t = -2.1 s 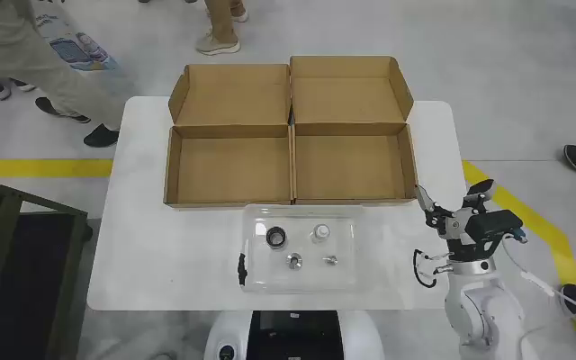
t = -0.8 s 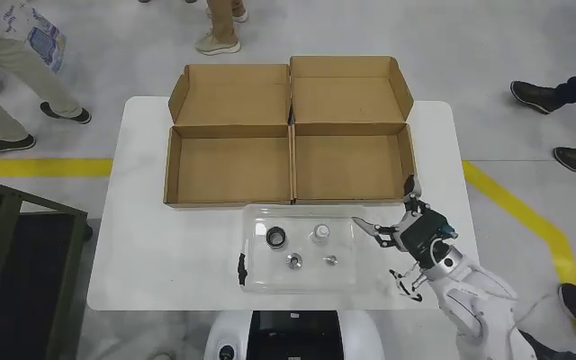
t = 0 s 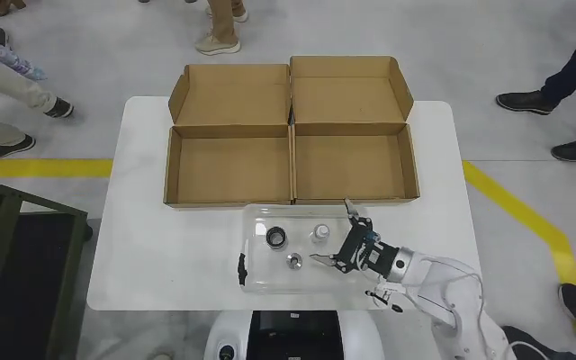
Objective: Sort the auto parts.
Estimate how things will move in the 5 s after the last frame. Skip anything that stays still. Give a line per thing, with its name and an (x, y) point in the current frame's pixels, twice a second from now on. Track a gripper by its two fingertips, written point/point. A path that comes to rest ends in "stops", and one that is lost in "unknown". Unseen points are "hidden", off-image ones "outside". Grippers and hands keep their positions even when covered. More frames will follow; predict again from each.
white plastic bottle: (320, 233) (320, 233) (320, 233) (320, 233) (318, 236) (324, 221) (343, 193) (380, 172) (379, 173) (364, 166) (329, 164)
robot's right gripper: (310, 260)/(340, 202) (308, 260)/(335, 207) (310, 253)/(330, 213) (310, 242)/(319, 222) (305, 243)/(313, 226) (300, 235)/(308, 216) (338, 193)/(349, 176) (377, 172)/(388, 158) (375, 175)/(385, 162) (355, 166)/(367, 156) (320, 162)/(334, 153)

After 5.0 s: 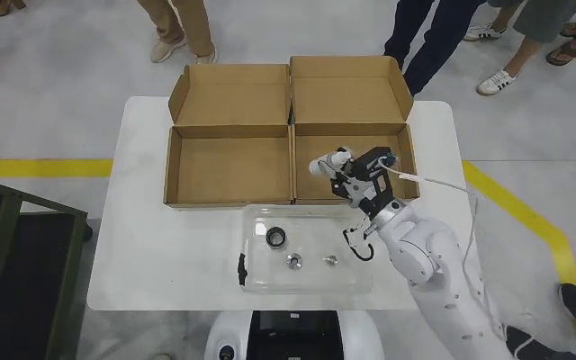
white plastic bottle: (329, 164) (320, 166) stops
robot's right gripper: (320, 162)/(334, 153) (309, 165)/(323, 156) (307, 168)/(320, 159) (296, 178)/(339, 149) (292, 206)/(335, 159) (308, 254)/(343, 194) (316, 279)/(345, 217) (315, 280)/(340, 224) (318, 278)/(336, 234) (321, 275)/(337, 240) (311, 283)/(334, 228)

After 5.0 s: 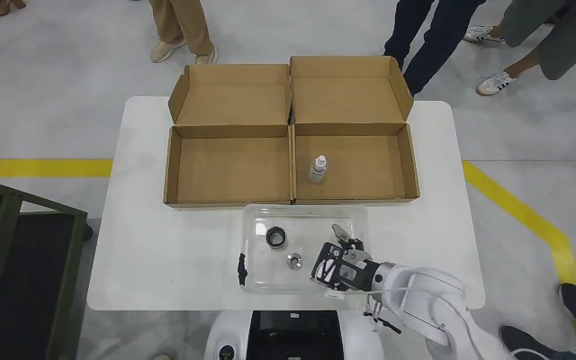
small clear vial with silver cap: hidden hidden hidden hidden hidden hidden hidden hidden (319, 212) (347, 189) (347, 185)
robot's right gripper: (311, 283)/(334, 228) (308, 280)/(335, 222) (312, 284)/(338, 226) (316, 281)/(336, 235) (322, 273)/(334, 245) (324, 270)/(330, 254) (320, 266)/(323, 257) (300, 260)/(304, 249) (316, 216)/(321, 206) (349, 192)/(353, 183) (346, 190)/(350, 181)

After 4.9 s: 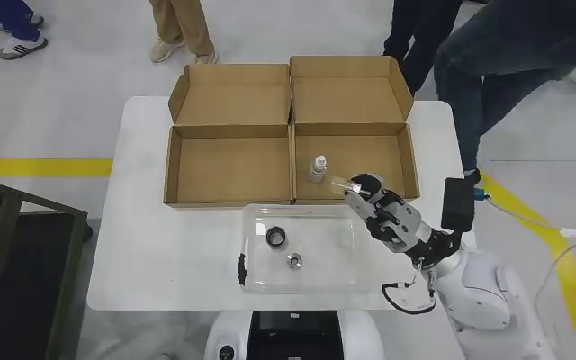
small clear vial with silver cap: (347, 187) (347, 177) (345, 176) stops
robot's right gripper: (347, 192)/(351, 182) (343, 178)/(350, 172) (341, 176)/(349, 172) (338, 172)/(345, 168) (337, 173)/(345, 170) (330, 176)/(354, 164) (323, 194)/(361, 165) (299, 242)/(325, 194) (278, 267)/(296, 211) (271, 262)/(285, 213) (268, 255)/(280, 215)

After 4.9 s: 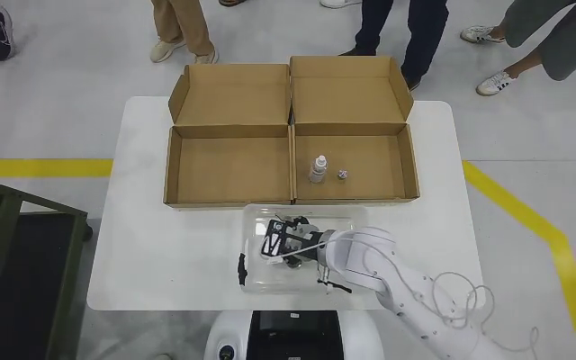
dark metal cylinder: (276, 238) (275, 237) (273, 236) (273, 236) (287, 229) (300, 217) (311, 203) (310, 194) (296, 186) (279, 181) (268, 177)
robot's right gripper: (268, 256)/(281, 214) (269, 250)/(278, 218) (266, 246)/(273, 221) (264, 249)/(272, 224) (281, 237)/(288, 215) (292, 227)/(295, 209) (312, 206)/(309, 191) (320, 193)/(315, 180) (293, 185)/(297, 175) (267, 184)/(282, 171) (254, 182)/(273, 166)

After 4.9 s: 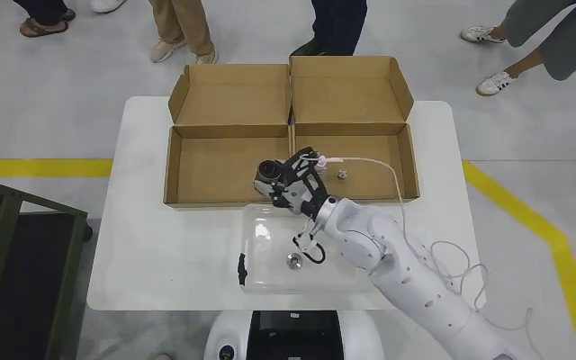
robot's right gripper: (255, 182)/(273, 167) (255, 180)/(274, 165) (254, 182)/(273, 168) (256, 184)/(274, 170) (234, 200)/(276, 161) (235, 233)/(269, 175) (262, 272)/(281, 205) (282, 281)/(295, 218) (289, 278)/(299, 223) (292, 268)/(296, 239) (289, 265)/(292, 247)

